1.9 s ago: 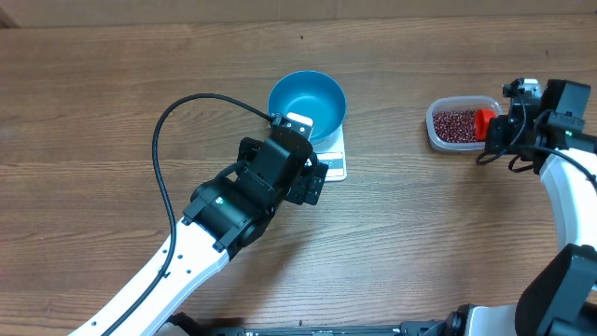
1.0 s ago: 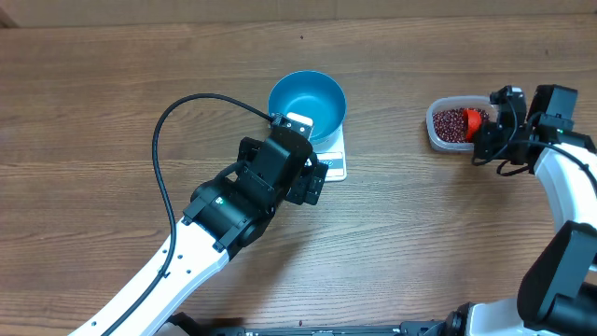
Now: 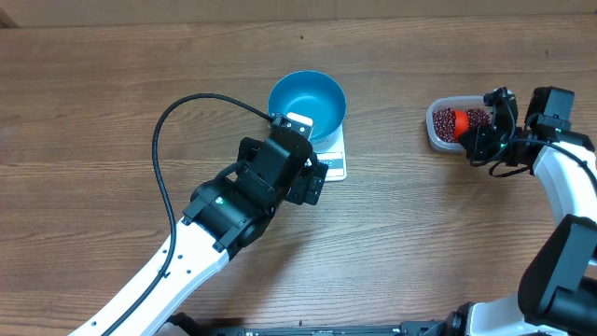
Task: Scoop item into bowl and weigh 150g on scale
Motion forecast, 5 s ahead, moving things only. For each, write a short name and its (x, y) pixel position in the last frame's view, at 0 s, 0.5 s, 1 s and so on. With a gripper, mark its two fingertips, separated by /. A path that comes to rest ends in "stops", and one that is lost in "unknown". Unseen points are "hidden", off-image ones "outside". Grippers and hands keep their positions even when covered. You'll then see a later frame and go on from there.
red measuring scoop: (462, 126) (462, 128) (464, 129) (461, 128) (462, 127) (465, 121) (467, 116) (466, 113) (440, 112) (381, 111) (343, 104)
robot's right gripper: (460, 139)/(460, 139) (463, 141)/(463, 141) (467, 142)/(467, 142) (460, 144)/(460, 144) (465, 144)/(465, 144) (473, 143)/(473, 143) (479, 140)/(479, 140) (479, 132)/(479, 132) (456, 133)/(456, 133) (397, 132)/(397, 132) (363, 120)/(363, 120)

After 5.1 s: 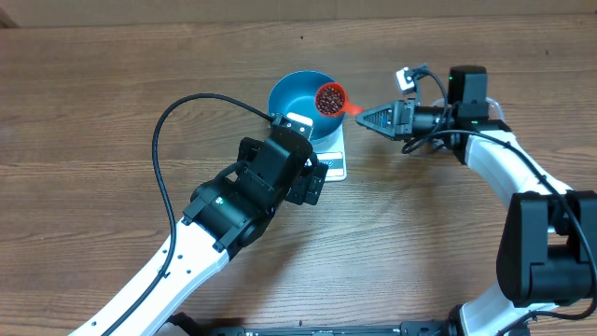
red measuring scoop: (336, 102) (322, 96) (315, 90) (316, 85) (318, 80) (358, 89) (409, 102) (459, 114) (463, 119) (455, 123) (452, 122)
robot's right gripper: (357, 118)/(357, 118) (335, 113)/(335, 113) (337, 110)/(337, 110) (339, 108)/(339, 107) (341, 97)/(341, 97) (413, 77)/(413, 77) (482, 109)/(482, 109) (476, 135)/(476, 135) (468, 145)/(468, 145) (450, 148)/(450, 148) (447, 147)/(447, 147)

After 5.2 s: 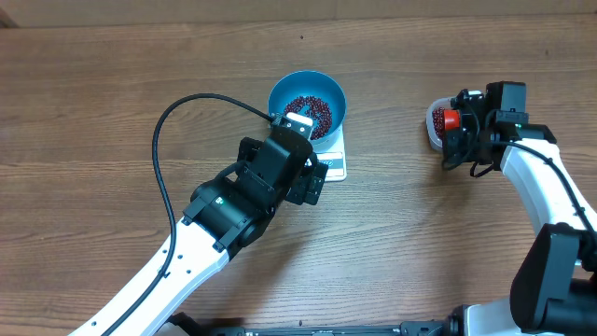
red measuring scoop: (452, 121) (456, 127) (455, 130) (460, 129) (467, 129) (469, 125) (470, 116) (461, 108) (422, 105) (385, 99) (349, 95)
robot's right gripper: (447, 144)/(447, 144) (455, 147)/(455, 147) (448, 148)/(448, 148) (446, 144)/(446, 144) (466, 146)/(466, 146) (474, 145)/(474, 145) (475, 138)/(475, 138) (476, 131)/(476, 131) (437, 129)/(437, 129) (401, 123)/(401, 123) (365, 118)/(365, 118)

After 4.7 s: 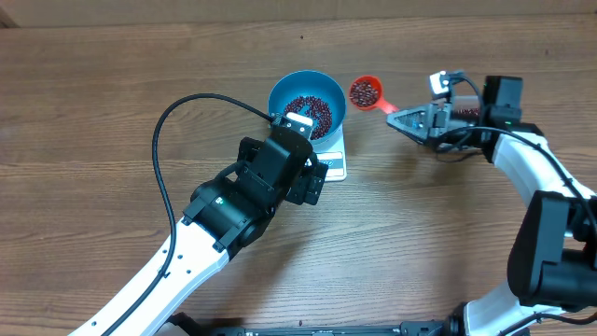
red measuring scoop: (370, 96) (335, 95) (321, 94) (316, 97) (318, 97) (344, 72) (442, 84) (472, 98) (475, 114) (472, 127) (477, 125)
robot's right gripper: (387, 120)/(387, 120) (351, 116)/(351, 116) (338, 115)/(338, 115) (340, 114)/(340, 114) (343, 111)/(343, 111) (358, 94)/(358, 94) (454, 108)/(454, 108) (483, 126)/(483, 126) (478, 129)/(482, 129) (478, 129)/(482, 129) (483, 120)/(483, 120)

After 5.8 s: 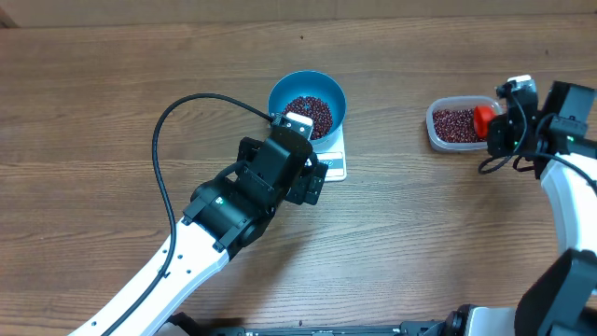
red measuring scoop: (485, 122) (476, 125) (468, 127) (460, 128) (455, 129) (451, 128) (449, 127) (449, 127) (450, 127) (454, 127) (463, 124)
robot's right gripper: (491, 125)/(491, 125) (483, 134)/(483, 134) (474, 137)/(474, 137) (466, 138)/(466, 138) (457, 138)/(457, 138) (454, 137)/(454, 137) (452, 133)/(452, 133) (453, 133)/(453, 133) (457, 137)/(457, 137) (461, 139)/(461, 139) (475, 136)/(475, 136)

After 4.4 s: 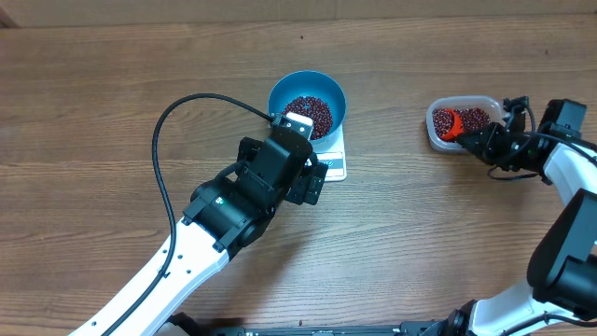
red measuring scoop: (451, 127) (463, 125) (460, 123) (456, 117) (430, 112) (389, 110) (350, 105) (328, 98) (322, 92) (321, 87) (321, 83)
robot's right gripper: (459, 139)/(459, 139) (475, 137)/(475, 137) (472, 137)/(472, 137) (470, 134)/(470, 134) (457, 128)/(457, 128) (406, 126)/(406, 126) (370, 119)/(370, 119) (344, 109)/(344, 109) (344, 108)/(344, 108) (344, 100)/(344, 100) (345, 96)/(345, 96)

